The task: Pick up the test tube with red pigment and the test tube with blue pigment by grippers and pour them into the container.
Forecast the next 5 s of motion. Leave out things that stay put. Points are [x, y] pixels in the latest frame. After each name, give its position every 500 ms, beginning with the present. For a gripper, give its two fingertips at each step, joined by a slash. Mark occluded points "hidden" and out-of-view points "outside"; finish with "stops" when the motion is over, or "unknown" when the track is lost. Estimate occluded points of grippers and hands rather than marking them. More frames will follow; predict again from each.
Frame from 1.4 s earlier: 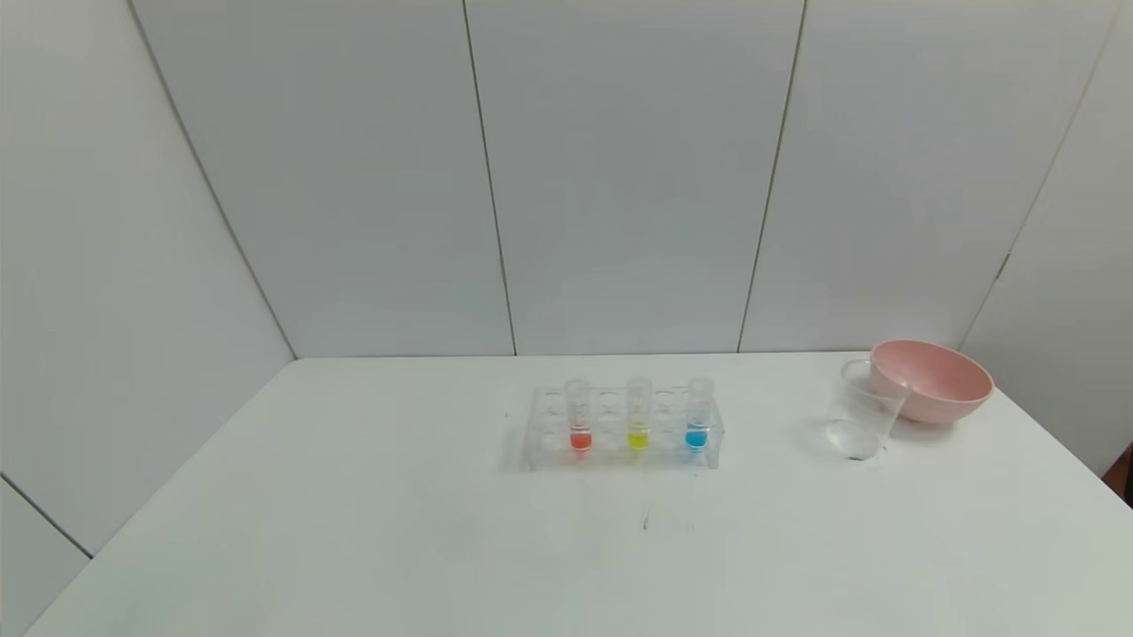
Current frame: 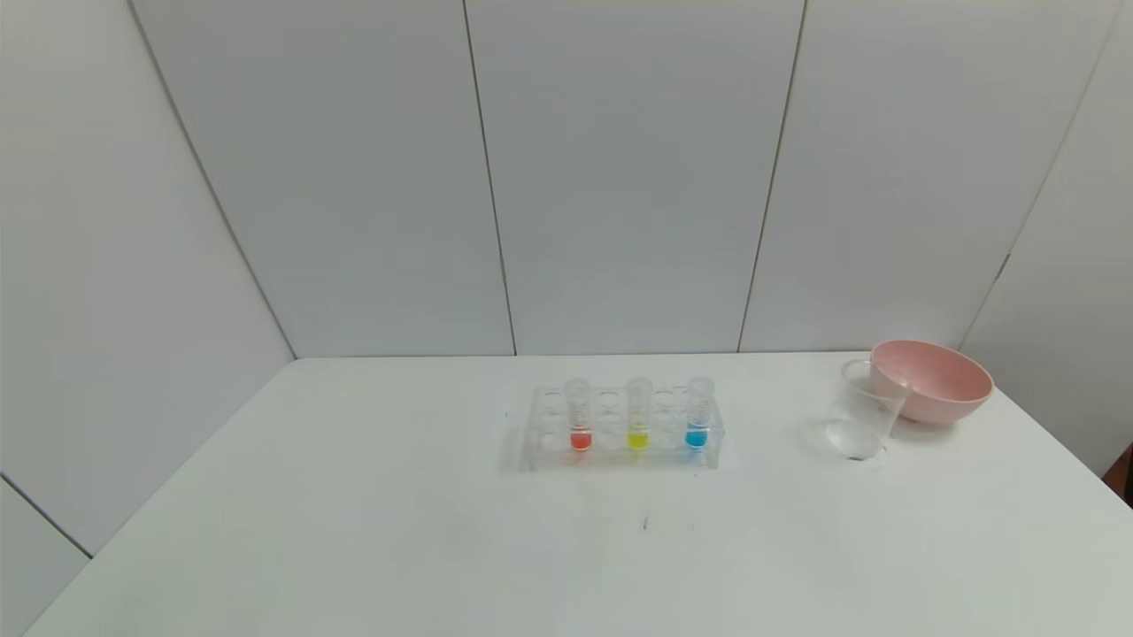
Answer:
robot's right gripper: outside [966, 383]/[1060, 375] [885, 426]/[968, 415] [780, 477]/[872, 454] [657, 523]/[755, 500] [589, 517]/[682, 486] [537, 464]/[623, 436] [532, 418]/[610, 397] [537, 414]/[610, 394] [551, 406]/[599, 394] [567, 404]/[586, 399]

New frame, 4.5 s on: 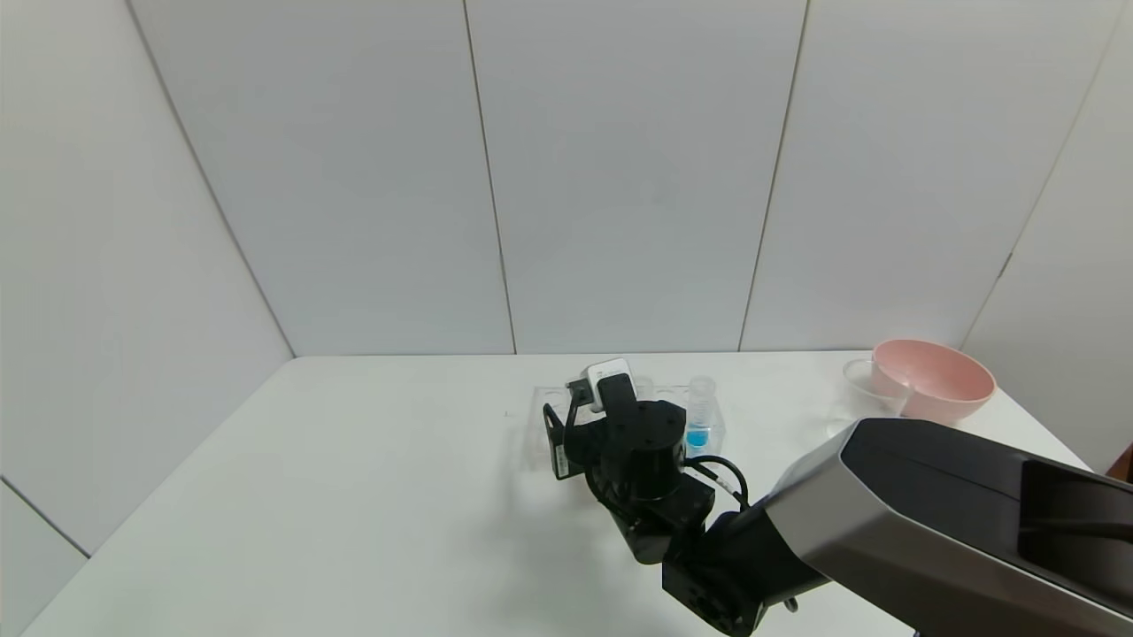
test tube with red pigment: [579, 419] [579, 419] [579, 407] hidden hidden [667, 451] [841, 412] [980, 384] [1024, 349] [983, 327] [975, 334]
robot's right gripper: [549, 407]/[601, 394] [567, 404]/[586, 399] [566, 389]/[586, 384] [565, 351]/[587, 346] [568, 358]/[589, 352] [647, 436]/[665, 424] [844, 400]/[855, 390] [999, 370]/[1008, 362] [1045, 338]/[1055, 330] [985, 304]/[995, 298] [949, 315]/[958, 308]

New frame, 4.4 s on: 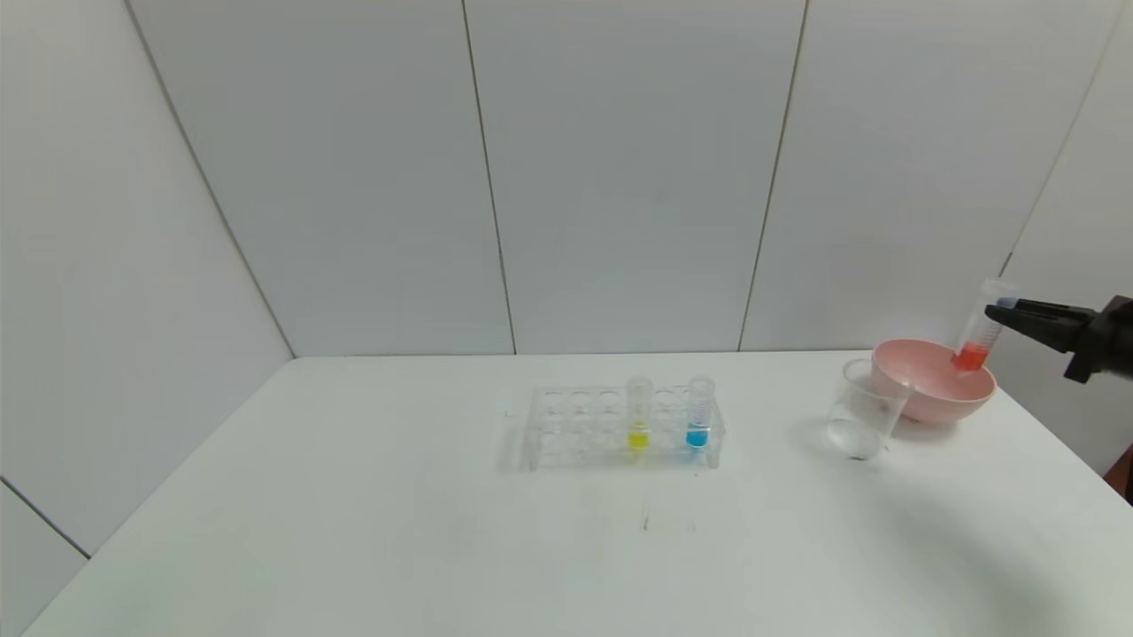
test tube with red pigment: [984, 326] [977, 332] [970, 339] [962, 347] [954, 356] [948, 362] [950, 360] [952, 358] [956, 352] [962, 348] [970, 341]
robot's right gripper: [996, 311]/[1005, 304] [952, 308]/[962, 301] [956, 324]/[963, 313] [952, 349]/[956, 336] [934, 356]/[937, 341] [933, 358]/[935, 342] [939, 357]/[940, 339] [934, 357]/[934, 339] [936, 360]/[934, 341] [940, 357]/[936, 337] [944, 350]/[940, 330]

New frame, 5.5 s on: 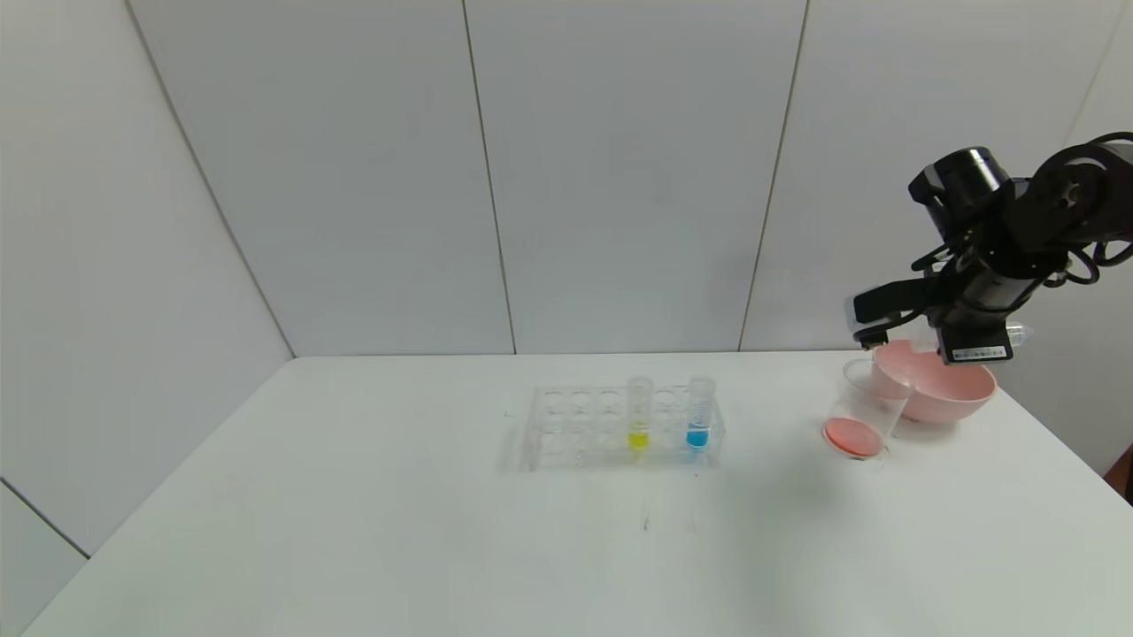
test tube with red pigment: [972, 340] [920, 339] [915, 326] [994, 322] [1036, 302] [1042, 284] [1021, 285] [977, 303] [934, 339] [918, 367] [914, 377]
robot's right gripper: [944, 348]/[939, 328] [889, 338]/[889, 320] [907, 310]/[911, 298] [996, 303]/[998, 295] [1046, 274]/[1050, 271] [1067, 267]/[1077, 264] [1006, 275]/[1021, 275] [961, 287]/[976, 287] [944, 297]/[976, 297] [938, 307]/[986, 307] [921, 344]/[981, 343]

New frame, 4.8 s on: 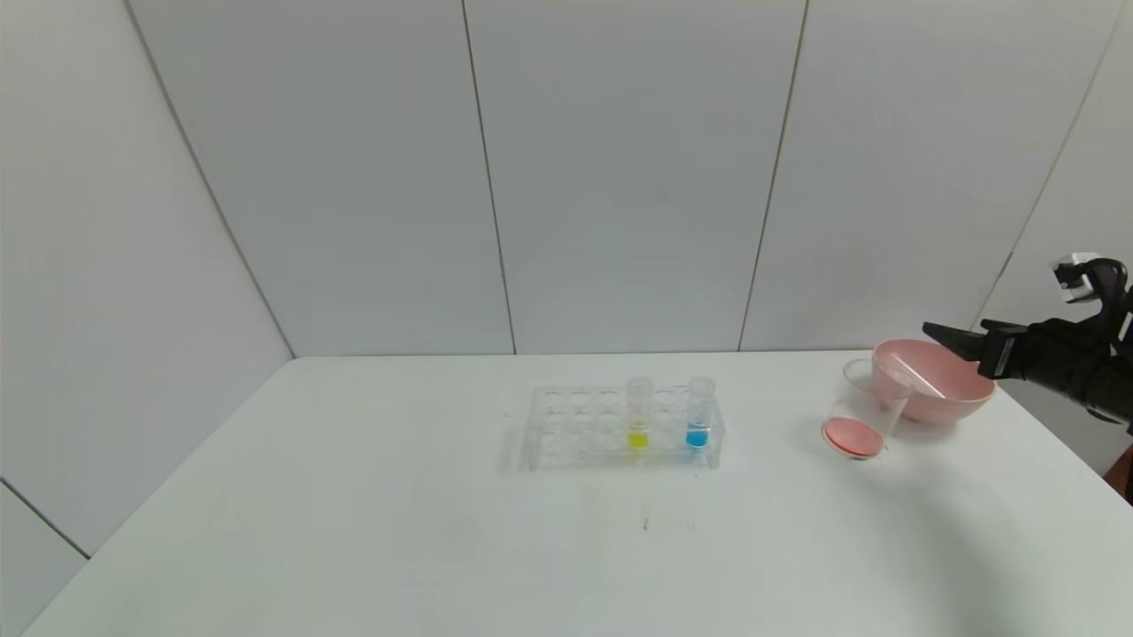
robot's right gripper: [930, 325]/[985, 323] [891, 354]/[963, 354] [798, 400]/[888, 396] [709, 420]/[799, 416] [682, 425]/[765, 420] [672, 398]/[748, 393] [671, 389]/[744, 385] [693, 391]/[724, 389] [701, 380]/[721, 378] [708, 349]/[729, 347] [712, 350]/[733, 347]

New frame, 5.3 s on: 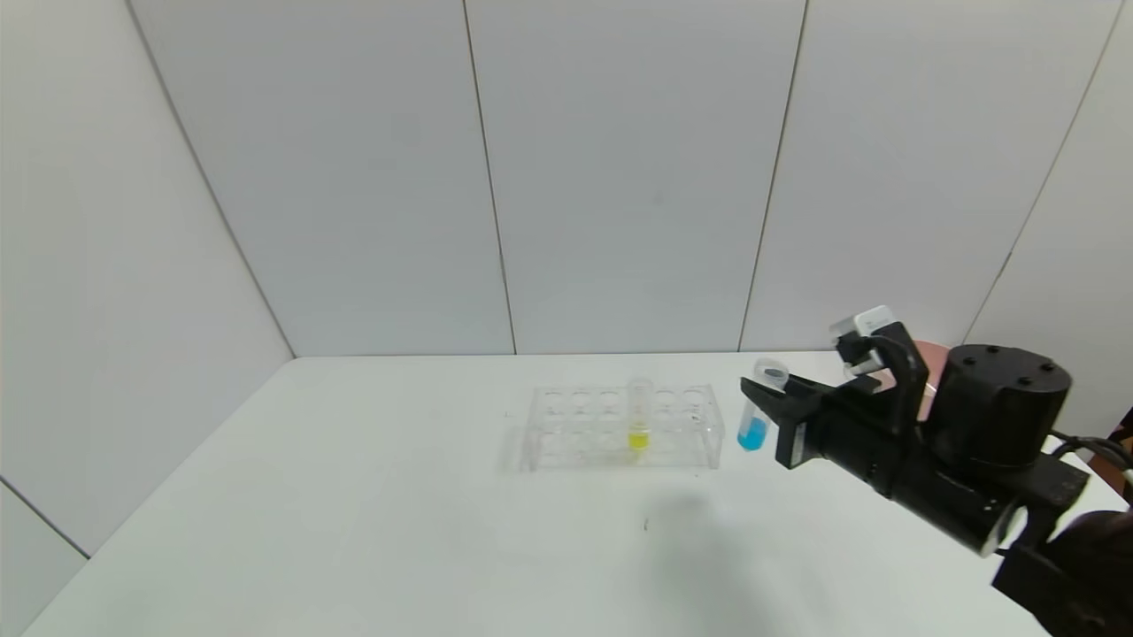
test tube with blue pigment: [761, 405] [912, 430] [989, 404] [1002, 381] [995, 361] [981, 356] [964, 356] [950, 355] [960, 353] stops
robot's right gripper: [747, 379]/[765, 372] [895, 406]/[907, 397] [991, 380]/[1003, 369] [994, 363]/[1001, 349] [972, 344]/[977, 330] [929, 353]/[933, 338] [917, 355]/[921, 339] [917, 358]/[919, 340] [927, 360]/[927, 341] stops

